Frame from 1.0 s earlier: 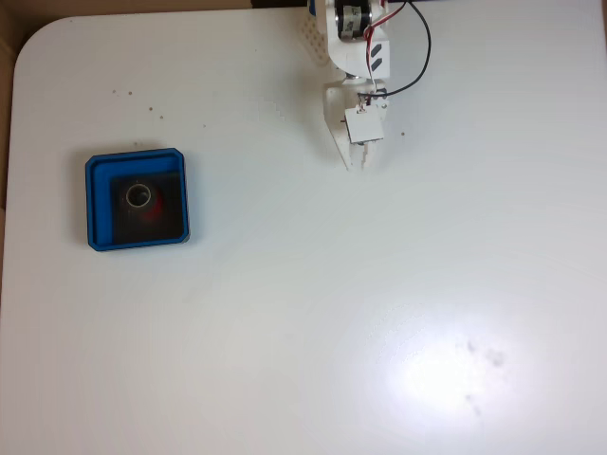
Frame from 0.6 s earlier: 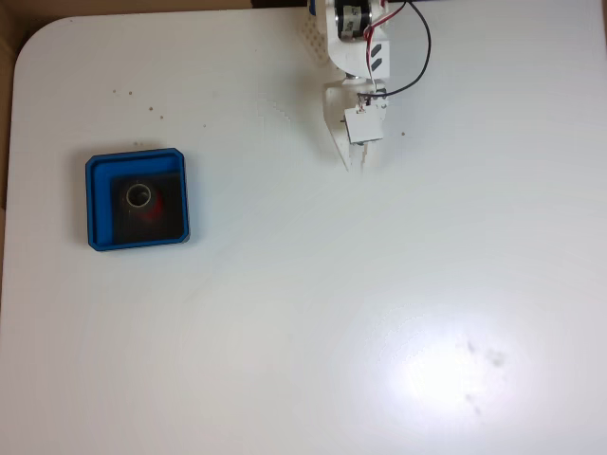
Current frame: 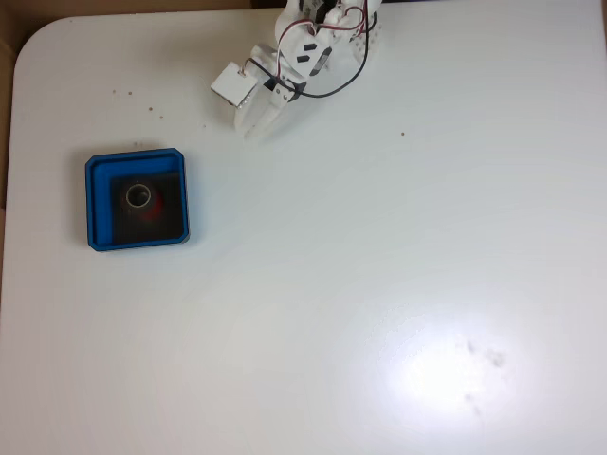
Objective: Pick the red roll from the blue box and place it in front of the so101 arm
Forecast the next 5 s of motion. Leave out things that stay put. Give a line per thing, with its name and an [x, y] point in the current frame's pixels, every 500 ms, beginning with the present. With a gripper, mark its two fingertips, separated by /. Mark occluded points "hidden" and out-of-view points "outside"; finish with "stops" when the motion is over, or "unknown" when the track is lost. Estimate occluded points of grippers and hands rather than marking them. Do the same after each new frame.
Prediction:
red tape roll: [142, 200] [142, 200] [142, 200] [142, 200] [142, 200] [143, 199] [143, 195] [143, 194] [144, 183] [198, 174] [287, 170]
gripper: [236, 131]/[236, 132] [197, 140]/[198, 142] [158, 185]/[158, 187] [135, 199]/[136, 205] [137, 195]/[138, 216] [145, 196]/[145, 217] [153, 197]/[154, 217] [154, 196]/[154, 198] [107, 176]/[107, 178] [305, 202]/[306, 202] [352, 176]/[353, 177]

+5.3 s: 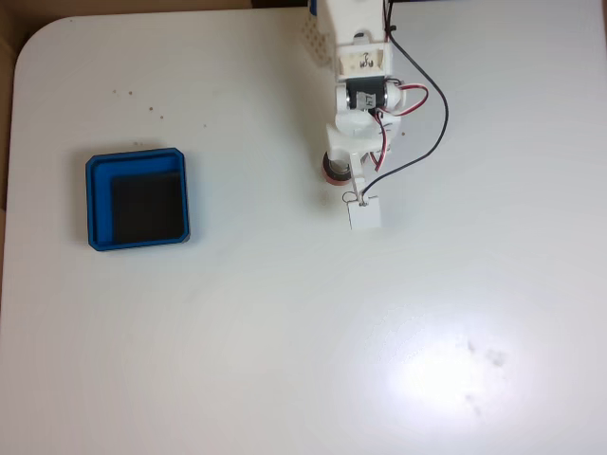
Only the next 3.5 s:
gripper: [352, 176]/[353, 177] [353, 175]/[354, 176] [352, 186]/[353, 187] [352, 186]/[361, 190] [355, 192]/[366, 195] [355, 166]/[366, 166] [353, 172]/[363, 173] [353, 170]/[355, 171]

